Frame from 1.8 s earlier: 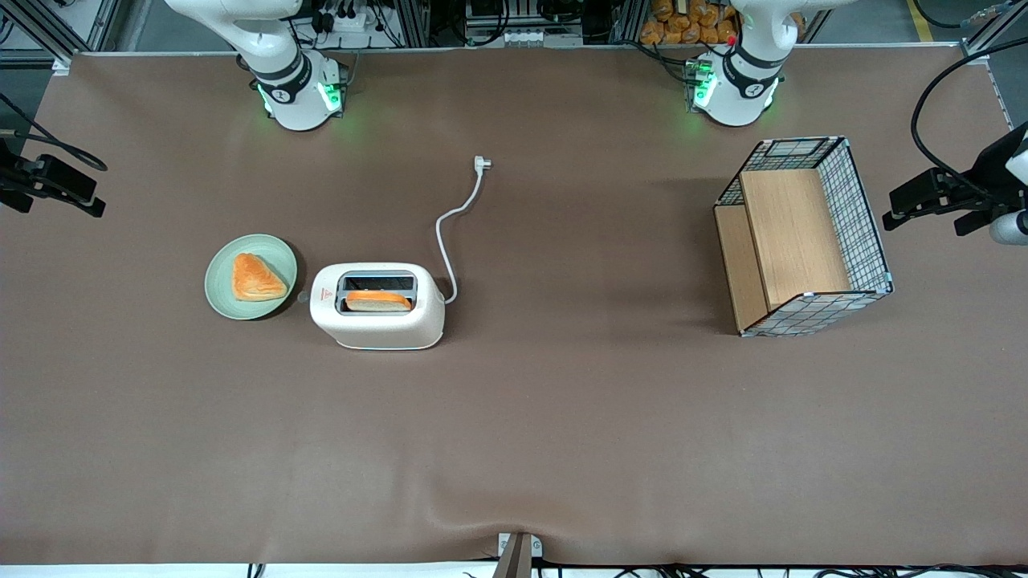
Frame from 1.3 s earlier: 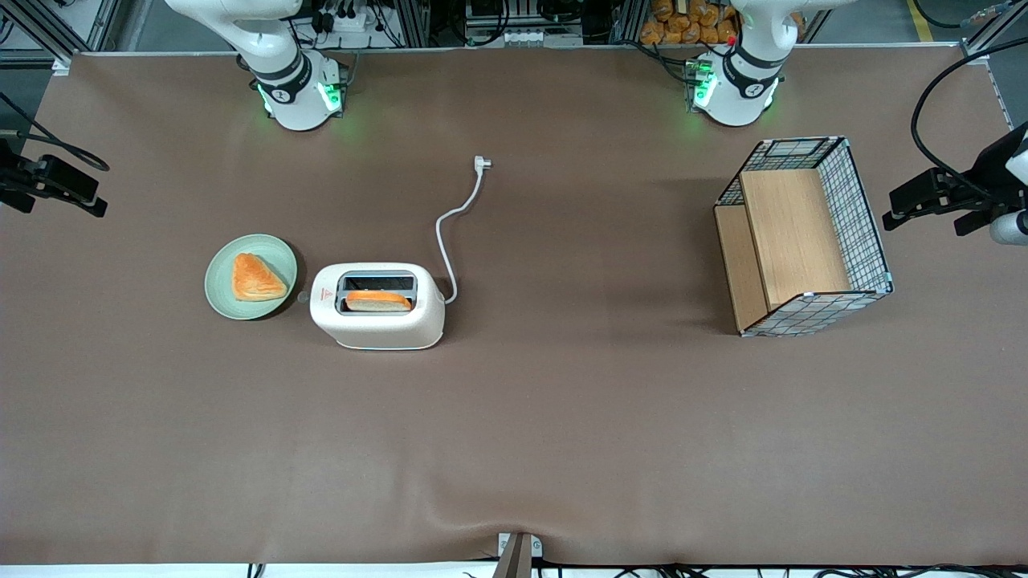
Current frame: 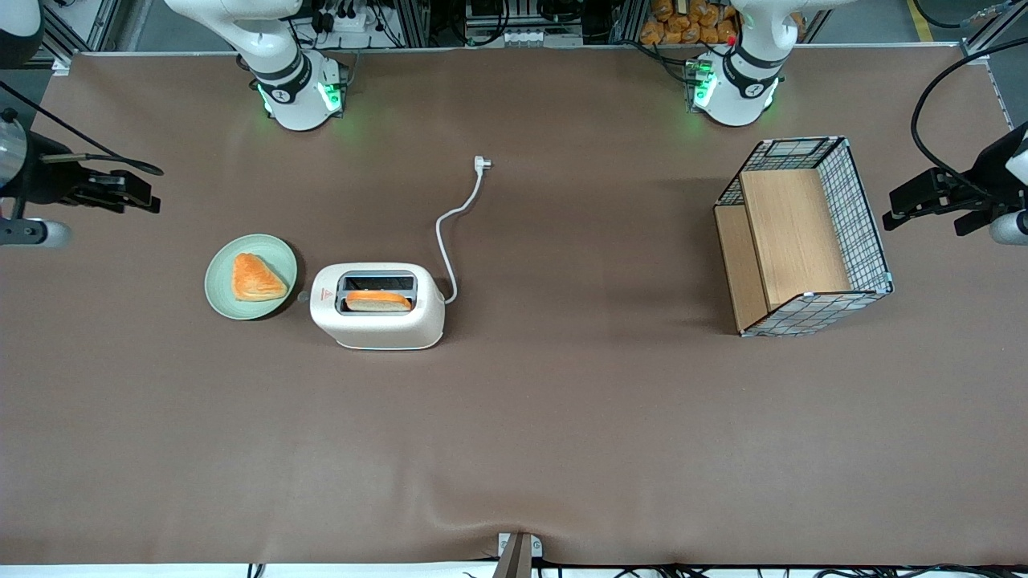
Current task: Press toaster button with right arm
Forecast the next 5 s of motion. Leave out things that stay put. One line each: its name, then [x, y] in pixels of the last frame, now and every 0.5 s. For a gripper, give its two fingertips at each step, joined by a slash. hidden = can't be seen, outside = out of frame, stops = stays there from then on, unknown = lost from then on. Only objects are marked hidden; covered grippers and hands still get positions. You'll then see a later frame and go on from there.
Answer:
gripper: [123, 206]/[158, 206] [193, 207]/[194, 207] [232, 221]/[232, 221] [261, 232]/[262, 232] [272, 251]/[272, 251] [282, 263]/[283, 263] [282, 273]/[283, 273] [295, 276]/[295, 276] [295, 288]/[296, 288] [299, 297]/[300, 297] [301, 297]/[301, 297]

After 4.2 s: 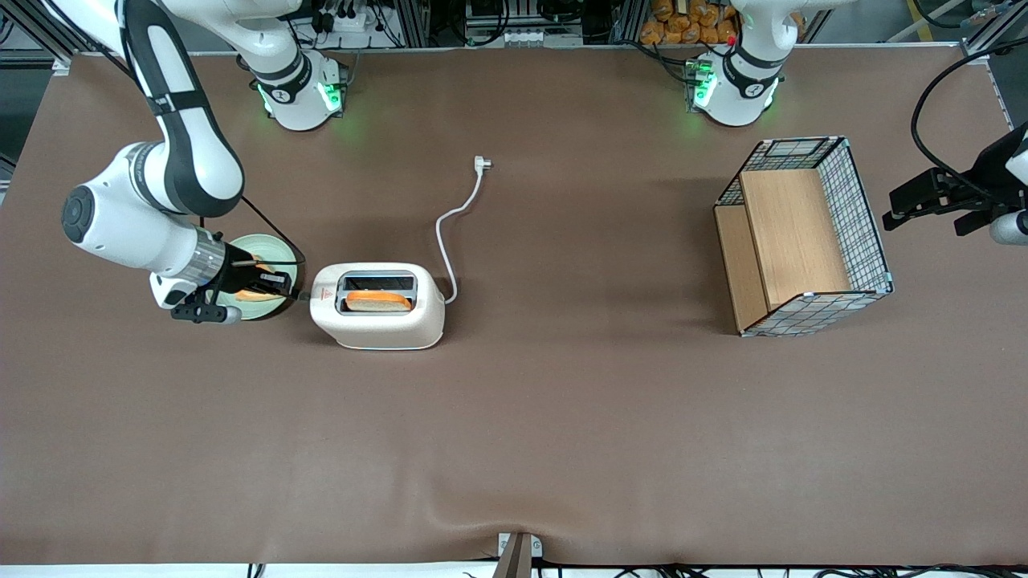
gripper: [296, 294]/[296, 294] [300, 297]/[300, 297] [302, 298]/[302, 298] [304, 300]/[304, 300] [306, 301]/[306, 301] [307, 302]/[307, 302] stops

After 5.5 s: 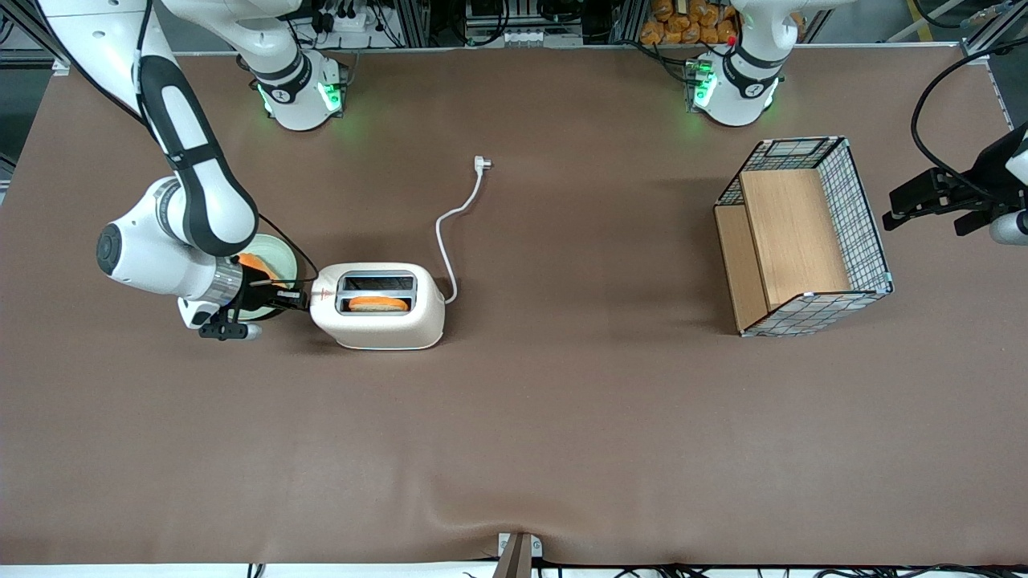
gripper: [313, 307]/[313, 307] [313, 307]/[313, 307] [313, 307]/[313, 307] [313, 308]/[313, 308] [313, 307]/[313, 307] [313, 307]/[313, 307] [313, 308]/[313, 308] [310, 309]/[310, 309] [276, 312]/[279, 311] [219, 312]/[252, 304] [168, 306]/[212, 292]

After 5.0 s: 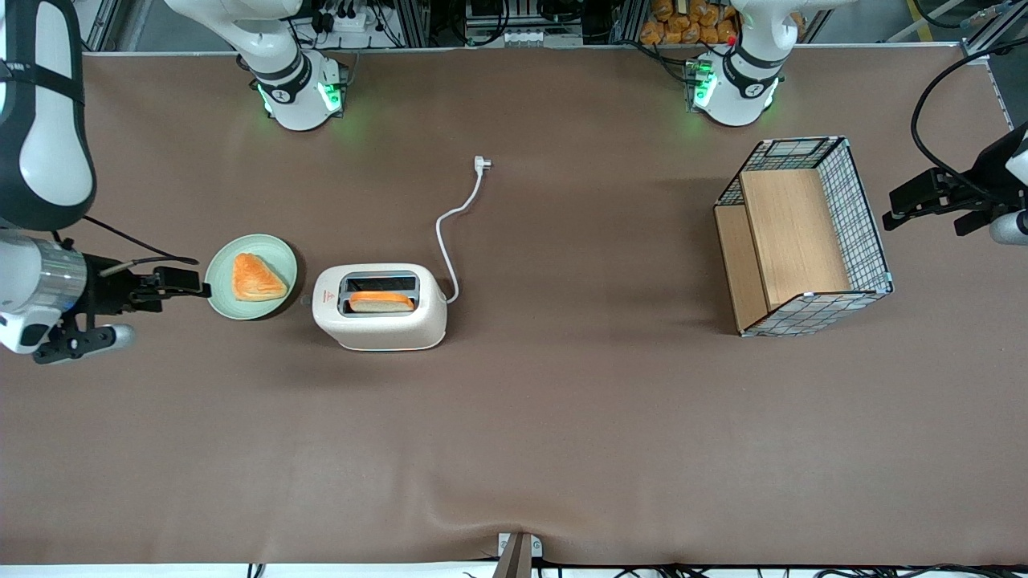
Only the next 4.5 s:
gripper: [164, 305]/[209, 291] [120, 276]/[175, 279] [75, 228]/[135, 235] [66, 205]/[125, 215] [54, 197]/[115, 208] stops

